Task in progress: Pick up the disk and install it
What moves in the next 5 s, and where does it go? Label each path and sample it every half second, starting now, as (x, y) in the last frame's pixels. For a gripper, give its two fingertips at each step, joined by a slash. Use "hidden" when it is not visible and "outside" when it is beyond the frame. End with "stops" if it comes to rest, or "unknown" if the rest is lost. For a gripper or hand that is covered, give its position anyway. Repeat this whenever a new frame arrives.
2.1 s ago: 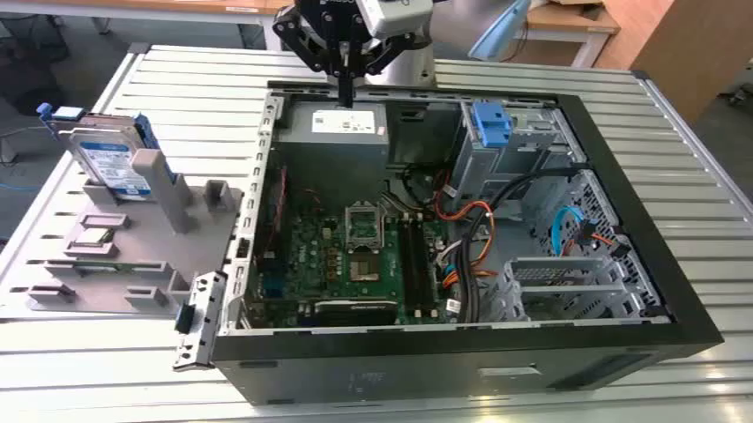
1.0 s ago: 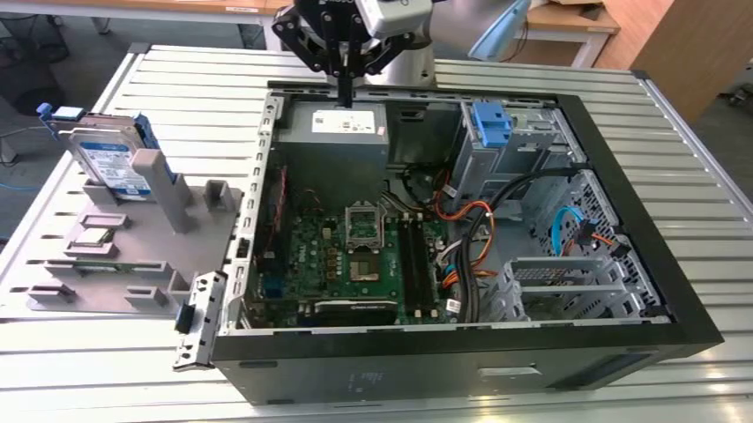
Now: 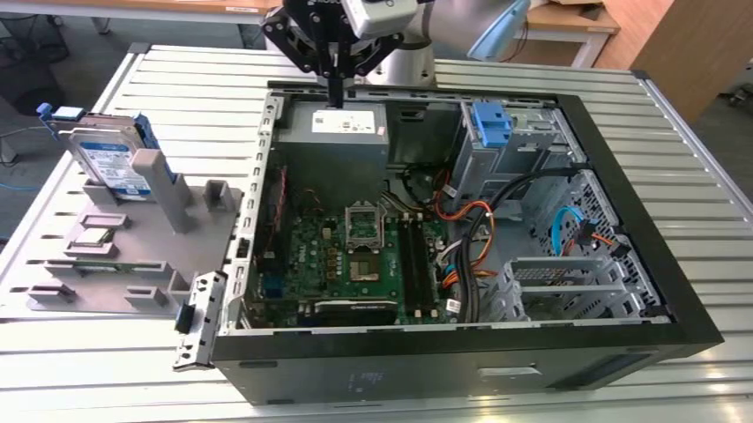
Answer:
gripper: (338, 107)/(337, 107) (336, 108)/(335, 108) (335, 108)/(335, 108) (335, 108)/(335, 108) (334, 108)/(333, 108) (326, 108)/(326, 108) (321, 108)/(320, 108) (321, 108)/(320, 108) (320, 108)/(319, 108) (316, 108)/(315, 108) (308, 108)/(307, 108)

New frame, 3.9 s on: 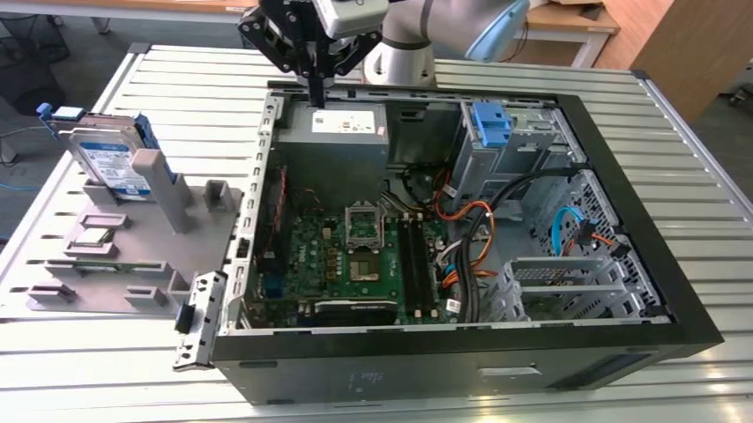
gripper: (320, 108)/(319, 108) (317, 108)/(316, 108) (310, 108)/(309, 108) (302, 108)/(301, 108) (295, 108)/(294, 108) (289, 108)/(288, 108) (288, 108)/(288, 108) (286, 108)/(286, 108) stops

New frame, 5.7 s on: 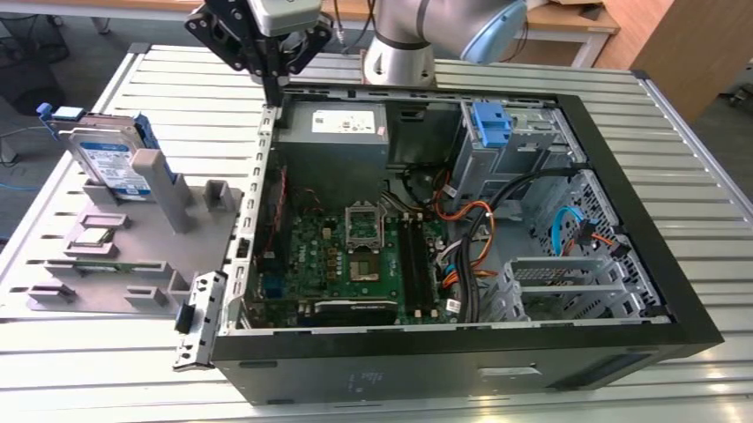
gripper: (278, 108)/(277, 108) (275, 108)/(275, 108) (273, 108)/(273, 108) (271, 108)/(270, 108) (267, 108)/(267, 108) (261, 108)/(261, 108) (255, 108)/(254, 108) (249, 108)/(249, 108) (244, 108)/(243, 108) stops

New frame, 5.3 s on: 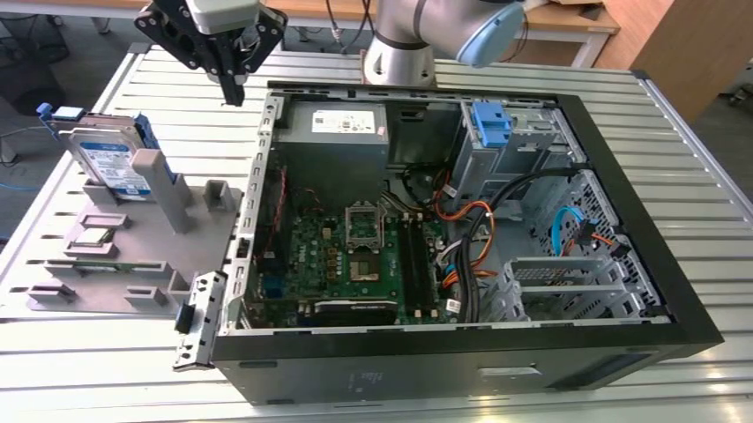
gripper: (238, 108)/(238, 108) (237, 108)/(236, 108) (232, 108)/(231, 108) (225, 108)/(224, 108) (217, 108)/(216, 108) (210, 108)/(210, 108) (206, 108)/(206, 108) (203, 108)/(202, 108) stops

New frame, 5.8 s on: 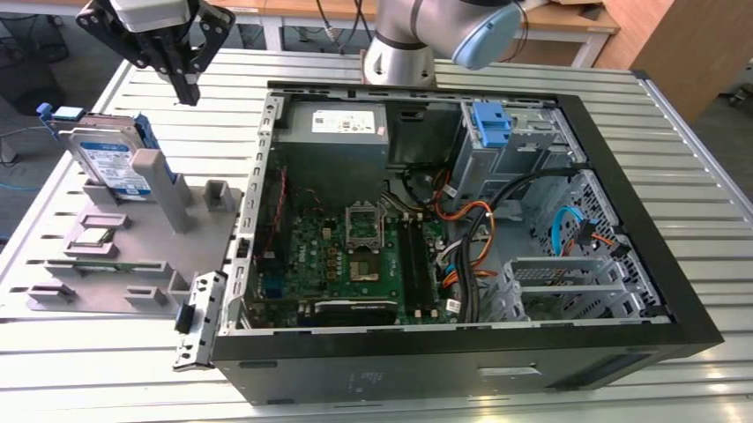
gripper: (193, 108)/(193, 108) (193, 108)/(192, 108) (191, 108)/(191, 108) (189, 108)/(188, 108) (185, 108)/(185, 108) (180, 108)/(179, 108) (174, 108)/(174, 108) (171, 108)/(171, 108) (168, 108)/(168, 108) stops

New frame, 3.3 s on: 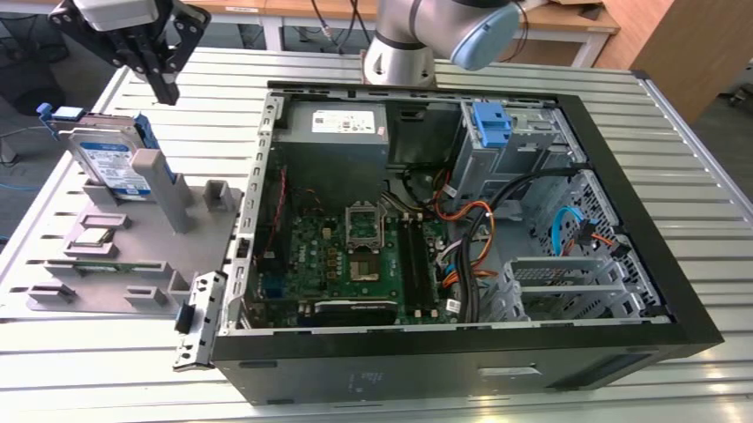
gripper: (172, 108)/(172, 108) (169, 108)/(169, 108) (166, 108)/(166, 108) (164, 108)/(164, 108) (162, 108)/(162, 108) (160, 108)/(160, 108) (158, 108)/(158, 108) (156, 108)/(156, 108) stops

